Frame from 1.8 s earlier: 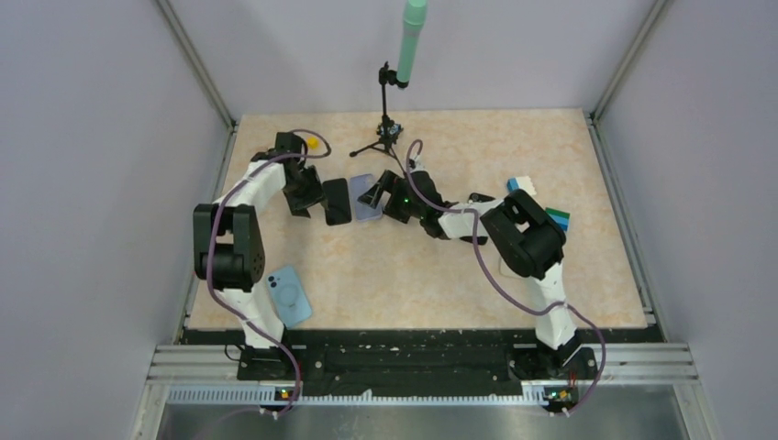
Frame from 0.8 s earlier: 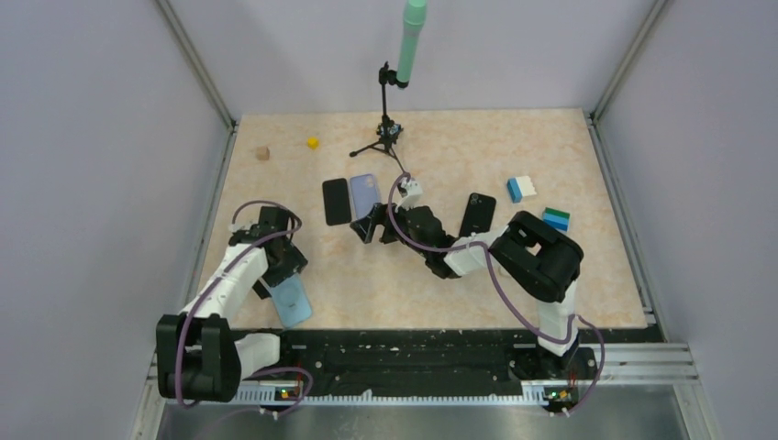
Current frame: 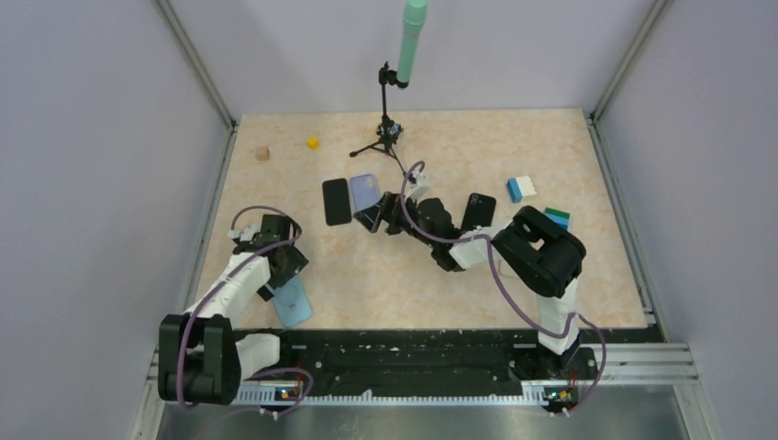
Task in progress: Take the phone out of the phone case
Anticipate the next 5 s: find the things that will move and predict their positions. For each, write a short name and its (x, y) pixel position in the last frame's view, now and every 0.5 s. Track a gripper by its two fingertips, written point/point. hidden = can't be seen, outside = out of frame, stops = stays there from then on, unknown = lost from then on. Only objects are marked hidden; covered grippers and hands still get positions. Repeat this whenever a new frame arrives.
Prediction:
phone in light blue case: (288, 295) (288, 295) (288, 295) (295, 295) (302, 295) (305, 298) (308, 300) (308, 300) (308, 300) (308, 300) (321, 300)
robot's left gripper: (272, 293)/(297, 271) (268, 293)/(292, 270) (261, 286)/(284, 263) (270, 287)/(291, 264) (287, 284)/(310, 263) (290, 289)/(320, 271) (292, 293)/(323, 277) (301, 287)/(319, 279) (301, 278)/(328, 265) (287, 300)/(315, 280) (303, 299)/(328, 275)

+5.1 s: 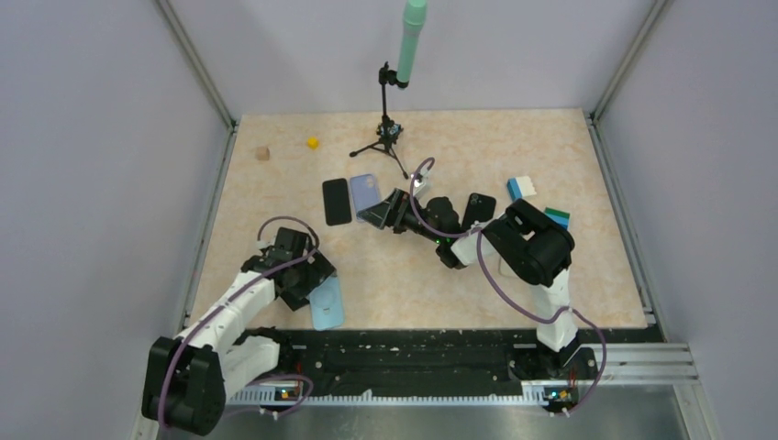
phone in light blue case: (325, 300) (326, 300) (328, 299) (330, 286) (331, 278) (331, 278) (334, 274) (339, 268) stops
robot's left gripper: (310, 300)/(334, 276) (313, 300)/(343, 284) (313, 296)/(340, 283) (313, 277)/(340, 261) (312, 281)/(343, 269) (318, 277)/(341, 269) (318, 273)/(343, 263) (324, 261)/(349, 253) (343, 257)/(346, 256) (325, 270)/(353, 262) (327, 271)/(358, 262)
robot's right gripper: (359, 213)/(372, 215) (360, 212)/(373, 215) (362, 212)/(375, 215) (366, 212)/(378, 214) (367, 209)/(378, 212) (370, 209)/(380, 211) (379, 203)/(394, 205) (384, 258)/(404, 254) (358, 275)/(377, 269) (368, 270)/(389, 268) (370, 270)/(391, 269)

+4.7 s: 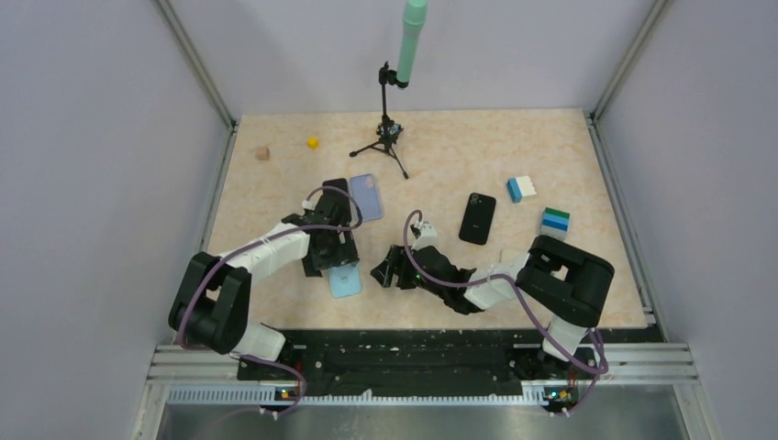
phone in light blue case: (343, 269) (343, 269) (343, 269) (344, 271) (344, 271) (345, 265) (352, 249) (370, 212) (369, 184) (363, 183) (358, 180)
robot's left gripper: (323, 274)/(353, 264) (325, 269)/(356, 260) (330, 268)/(353, 261) (331, 269)/(356, 261) (334, 268)/(359, 260) (327, 263)/(356, 254) (318, 225)/(351, 211) (309, 172)/(337, 156) (340, 174)/(362, 159) (336, 170)/(352, 158) (344, 169)/(346, 167)
robot's right gripper: (372, 271)/(393, 270) (368, 269)/(390, 268) (370, 272)/(391, 270) (357, 279)/(376, 275) (352, 282)/(362, 280) (352, 278)/(353, 278) (360, 262)/(362, 261) (389, 227)/(390, 226) (386, 199)/(388, 198) (375, 192)/(376, 191) (362, 198)/(369, 191)

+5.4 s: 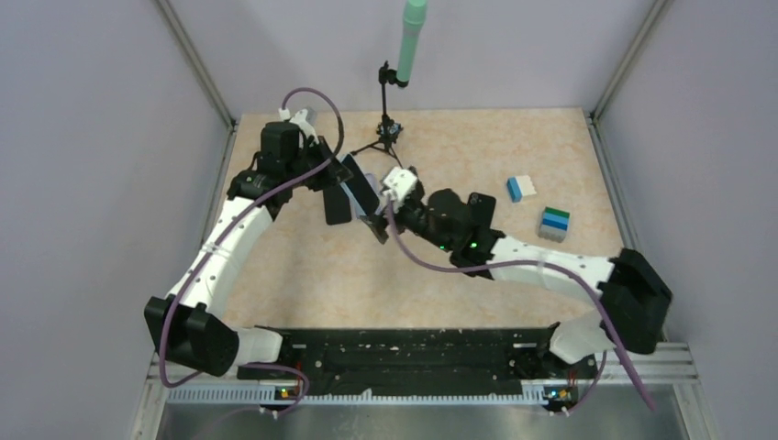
phone in light blue case: (360, 186) (385, 192) (389, 191) (393, 189) (396, 188) (394, 185) (392, 183) stops
robot's left gripper: (347, 175)/(350, 174) (373, 179)/(375, 179) (391, 188)/(392, 189) (389, 185)/(395, 189) (391, 176)/(394, 174) (391, 173)/(392, 172) (393, 173)/(393, 173) (384, 164)/(384, 164) (386, 162)/(387, 161) stops
robot's right gripper: (360, 216)/(384, 185) (400, 213)/(410, 197) (399, 224)/(397, 220) (400, 217)/(400, 216) (392, 208)/(392, 207) (390, 205)/(390, 205) (391, 214)/(392, 208) (390, 222)/(392, 214) (389, 216)/(393, 209) (390, 212)/(395, 204) (392, 215)/(399, 205)

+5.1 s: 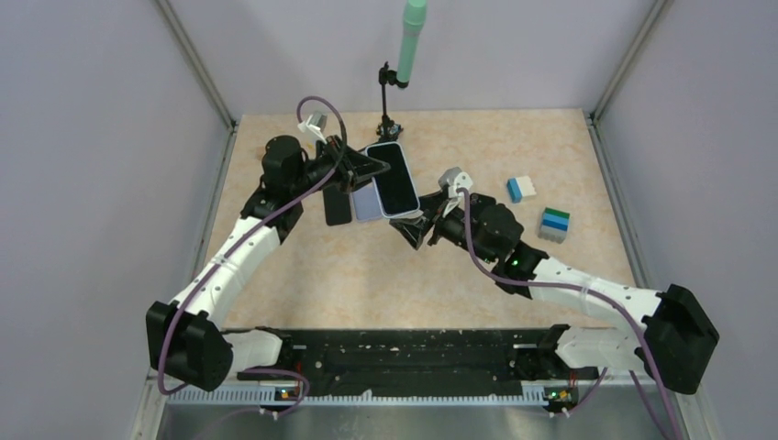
phone in light blue case: (393, 180) (379, 192) (378, 203) (377, 209) (372, 213) (371, 211) (370, 208) (368, 207) (366, 201) (365, 192) (368, 190)
robot's left gripper: (387, 166)/(388, 164) (377, 179)/(378, 178) (378, 192)/(379, 192) (378, 195)/(379, 195) (381, 197)/(381, 197) (381, 192)/(382, 192) (379, 189)/(379, 189) (378, 189)/(378, 188) (377, 180)/(377, 180) (375, 172)/(375, 170) (377, 173)/(377, 171)
robot's right gripper: (391, 219)/(407, 201) (405, 231)/(416, 213) (397, 241)/(400, 233) (387, 246)/(388, 239) (379, 254)/(379, 248) (374, 247)/(377, 239) (374, 260)/(378, 243) (366, 249)/(366, 243) (362, 239)/(364, 234) (368, 230)/(371, 225) (369, 228)/(382, 212)

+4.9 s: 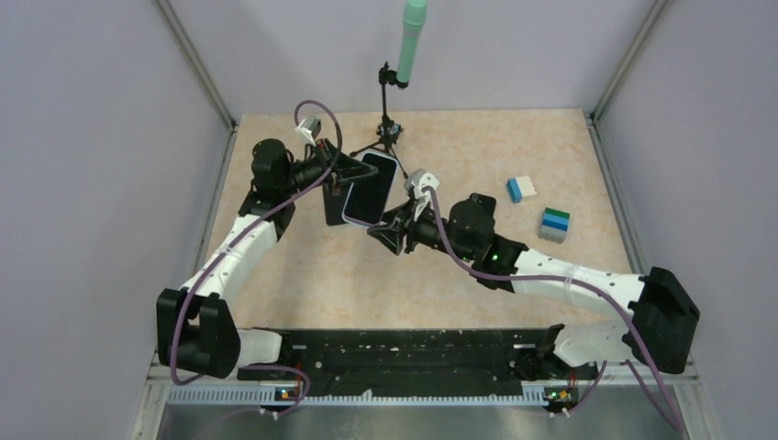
phone in light blue case: (370, 190) (359, 191) (345, 198) (344, 197) (350, 198) (355, 192) (365, 183) (370, 186) (369, 187) stops
robot's left gripper: (377, 171)/(378, 169) (363, 169)/(363, 168) (346, 174)/(346, 174) (344, 174)/(344, 173) (352, 176)/(352, 176) (357, 171)/(357, 170) (355, 188)/(364, 178) (342, 193)/(349, 189) (345, 199)/(348, 198) (348, 206)/(351, 204) (342, 207)/(347, 204)
robot's right gripper: (369, 228)/(378, 216) (375, 233)/(388, 215) (361, 242)/(363, 234) (360, 238)/(364, 228) (355, 226)/(359, 221) (360, 212)/(360, 212) (368, 203)/(368, 203) (373, 206)/(373, 207) stops

